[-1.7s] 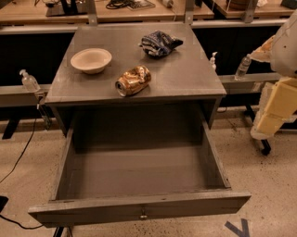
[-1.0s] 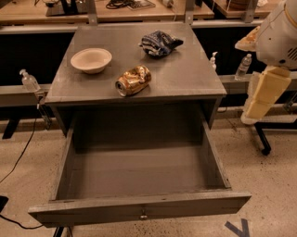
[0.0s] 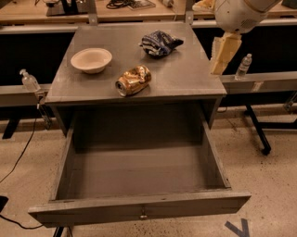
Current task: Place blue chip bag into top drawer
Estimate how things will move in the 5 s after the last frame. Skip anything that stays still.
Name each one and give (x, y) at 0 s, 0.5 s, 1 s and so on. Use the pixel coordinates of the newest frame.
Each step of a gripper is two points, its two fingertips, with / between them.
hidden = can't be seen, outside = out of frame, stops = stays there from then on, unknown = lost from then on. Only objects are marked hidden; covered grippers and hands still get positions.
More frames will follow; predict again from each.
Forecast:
blue chip bag: (160, 44) (160, 44) (160, 44) (160, 44) (160, 44) (160, 44) (160, 44) (160, 44) (159, 43) (161, 37) (172, 21)
robot gripper: (193, 7)/(214, 75) (189, 5)/(208, 70) (185, 3)/(202, 64) (180, 2)/(195, 60) (176, 3)/(185, 59) (171, 4)/(175, 57) (164, 9)/(167, 60) (156, 17)/(159, 63) (152, 29)/(154, 56) (155, 29)/(156, 42) (167, 6)/(168, 15)

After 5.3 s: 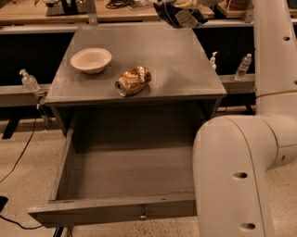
blue chip bag: (180, 14) (181, 17) (187, 17) (206, 5) (207, 5) (199, 6) (174, 7) (142, 53) (133, 108) (130, 147) (137, 152)
robot gripper: (172, 0)/(174, 6) (173, 1)/(175, 8) (179, 0)/(181, 6) outside outside outside outside (150, 30)/(150, 41) (138, 88)/(137, 98) (132, 128)/(130, 138) (137, 133)/(135, 144)

